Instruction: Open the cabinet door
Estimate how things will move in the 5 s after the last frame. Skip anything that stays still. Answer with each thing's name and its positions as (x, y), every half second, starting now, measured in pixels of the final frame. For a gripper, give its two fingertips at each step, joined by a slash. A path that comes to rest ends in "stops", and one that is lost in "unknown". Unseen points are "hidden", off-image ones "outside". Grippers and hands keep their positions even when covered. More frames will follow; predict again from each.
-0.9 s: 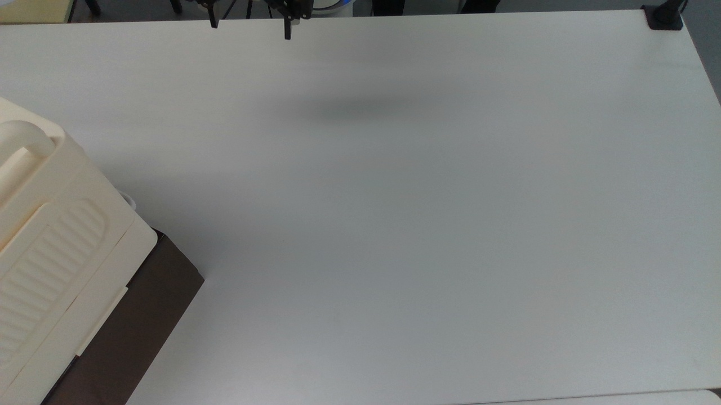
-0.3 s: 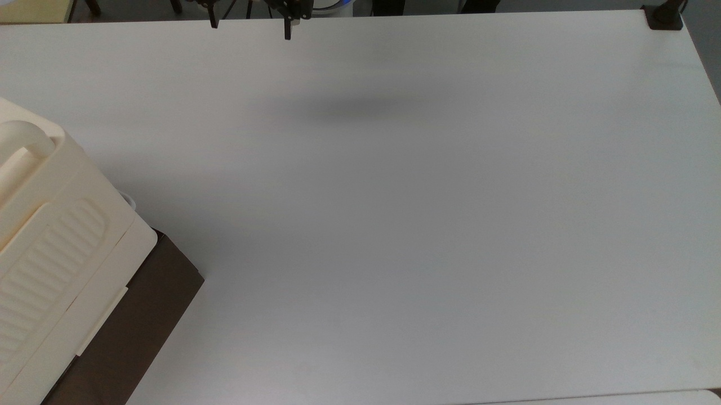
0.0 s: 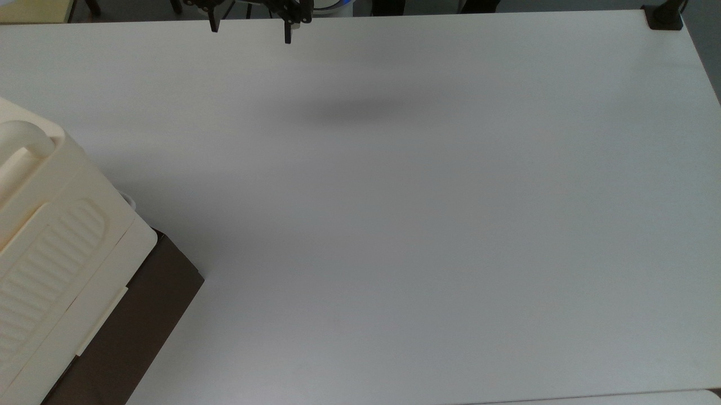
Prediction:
cream plastic cabinet door: hidden hidden hidden hidden hidden hidden hidden (58, 120) (66, 106) stops
gripper: (221, 28)/(288, 38) (207, 54)/(276, 68) (120, 83)/(185, 110) (77, 127)/(136, 161) (66, 145)/(119, 181) (81, 163)/(105, 180) (83, 166)/(94, 173) (108, 134)/(120, 141) (149, 78)/(196, 100) (161, 9)/(234, 33) (98, 48)/(174, 73)

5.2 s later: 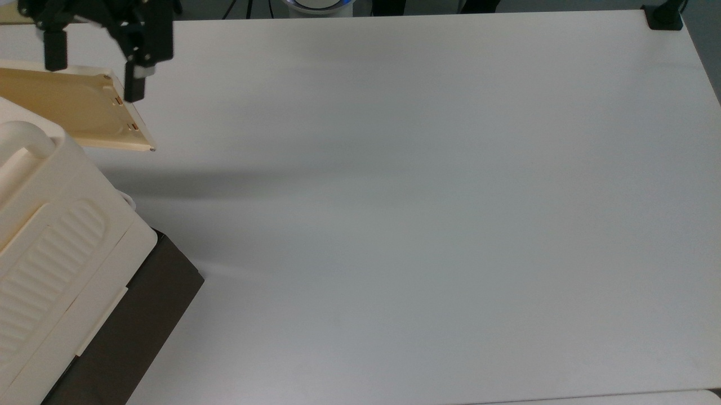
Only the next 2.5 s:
cream plastic cabinet door: (68, 104) (66, 84) (52, 47) (30, 27) (7, 23) (1, 23)
gripper: (61, 71)/(132, 100) (54, 98)/(125, 126) (56, 52)/(130, 68) (101, 56)/(173, 68) (209, 63)/(276, 69) (238, 46)/(303, 51)

